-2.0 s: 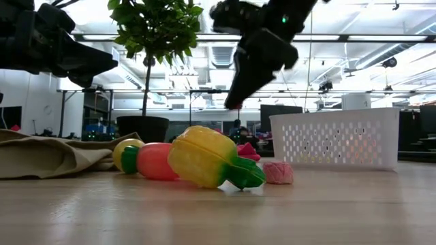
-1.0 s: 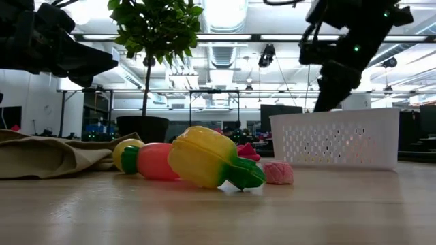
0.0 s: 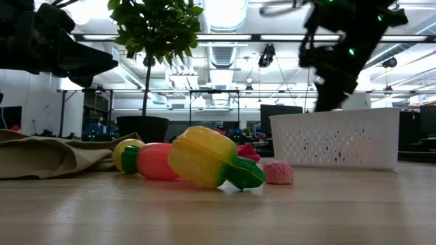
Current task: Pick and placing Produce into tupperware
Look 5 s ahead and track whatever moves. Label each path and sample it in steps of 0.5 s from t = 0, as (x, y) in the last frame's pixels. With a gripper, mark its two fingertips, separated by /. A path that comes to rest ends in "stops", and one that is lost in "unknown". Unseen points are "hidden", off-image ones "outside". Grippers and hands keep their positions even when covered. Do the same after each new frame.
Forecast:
pink yarn ball: (278, 172) (278, 172) (278, 172) (278, 172) (278, 172) (278, 172) (278, 172) (278, 172) (277, 172) (266, 146) (270, 56)
robot's right gripper: (312, 121)/(315, 120) (268, 19)/(268, 30) (273, 36)/(262, 54) (286, 139)/(274, 134) (267, 154)/(259, 148) (275, 171)/(268, 162) (278, 178)/(270, 169) (280, 185)/(273, 177) (276, 182)/(273, 178) (264, 152)/(264, 150) (264, 50)/(266, 48)

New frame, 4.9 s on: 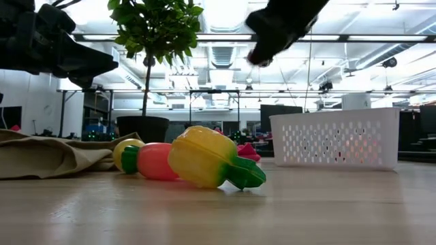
pink yarn ball: (260, 56) (313, 54) (331, 91) (342, 112) hidden hidden hidden hidden hidden hidden hidden
robot's left gripper: (116, 66)/(112, 63) (116, 67)/(112, 63) (116, 67)/(112, 63) (116, 67)/(112, 64) (116, 67)/(112, 64) (116, 67)/(112, 64) (116, 66)/(112, 62) (116, 65)/(112, 61) (116, 53)/(111, 48) (120, 30)/(101, 15) (139, 40)/(115, 28)
robot's right gripper: (253, 62)/(255, 60) (307, 58)/(309, 57) (338, 101)/(339, 101) (329, 126)/(330, 126) (307, 137)/(309, 136) (303, 136)/(309, 135) outside/(242, 11) (284, 14)/(271, 33) (277, 16)/(267, 32) stops

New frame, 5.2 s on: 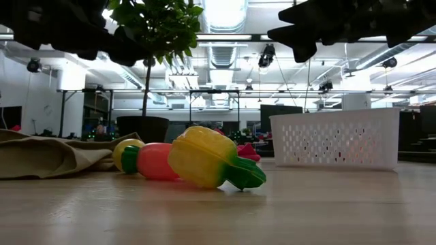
yellow toy lemon: (130, 156) (130, 156) (130, 156) (130, 156) (130, 156) (130, 156) (130, 156) (132, 156) (134, 155) (153, 131) (193, 89)
robot's left gripper: (150, 46)/(127, 41) (149, 49)/(123, 52) (152, 90)/(122, 99) (155, 117)/(125, 132) (164, 125)/(125, 143) (162, 142)/(121, 163) (161, 144)/(129, 161) (160, 145)/(137, 158) (161, 144)/(139, 157) (174, 118)/(156, 130) (209, 76)/(200, 86)
robot's right gripper: (277, 19)/(267, 34) (277, 21)/(268, 36) (279, 30)/(269, 43) (280, 32)/(270, 45) (280, 35)/(270, 47) (281, 35)/(271, 48) (281, 35)/(271, 48) (281, 35)/(271, 48) (281, 36)/(271, 48) (273, 34)/(270, 44) (279, 22)/(279, 32)

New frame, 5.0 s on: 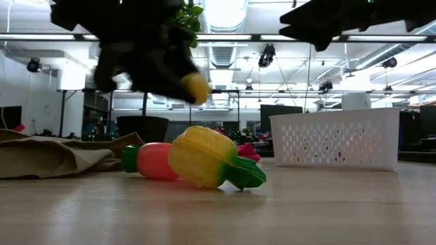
yellow toy lemon: (193, 89) (255, 65) (295, 72) (298, 88) (295, 94) (294, 95) (293, 96) (292, 144) (298, 151) (298, 151) (293, 151)
robot's left gripper: (209, 76)/(200, 86) (254, 45)/(256, 54) (289, 57)/(295, 65) (289, 76)/(294, 85) (286, 77)/(292, 86) (286, 78)/(291, 87) (285, 79)/(291, 88) (285, 77)/(292, 88) (285, 56)/(294, 67) (248, 9)/(250, 2) outside
robot's right gripper: (279, 22)/(279, 32) (306, 22)/(304, 32) (316, 20)/(314, 31) (319, 22)/(316, 33) (319, 22)/(316, 33) (319, 22)/(316, 33) (319, 22)/(316, 33) stops

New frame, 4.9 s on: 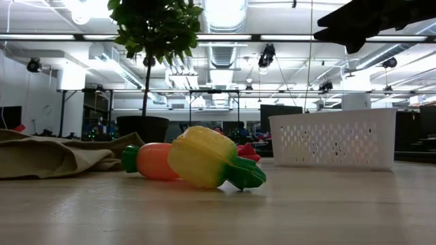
robot's left gripper: outside outside (89, 0)/outside (88, 4)/(87, 4) stops
robot's right gripper: (317, 25)/(314, 36) (313, 32)/(309, 43) (278, 40)/(270, 51) (217, 82)/(214, 90) (189, 139)/(187, 141) (196, 158)/(192, 156) (191, 155)/(190, 153) (193, 157)/(192, 155) (192, 155)/(190, 155) (190, 154)/(189, 153) (193, 164)/(193, 160)

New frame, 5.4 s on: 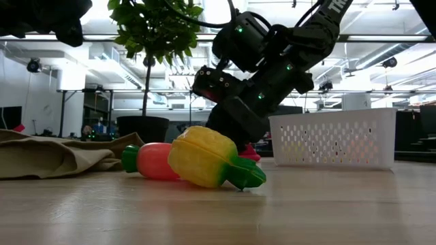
small brown produce item: hidden hidden hidden hidden (214, 125) (255, 119) (297, 113) hidden hidden hidden hidden
robot's right gripper: (187, 174)/(189, 168) (188, 174)/(190, 170) (189, 173)/(191, 171) (195, 159)/(196, 159) (209, 112)/(207, 114) (263, 95)/(263, 97) (293, 117)/(295, 117) (295, 133)/(298, 130) (278, 115)/(285, 115) (248, 52)/(240, 70) (195, 124)/(195, 125)

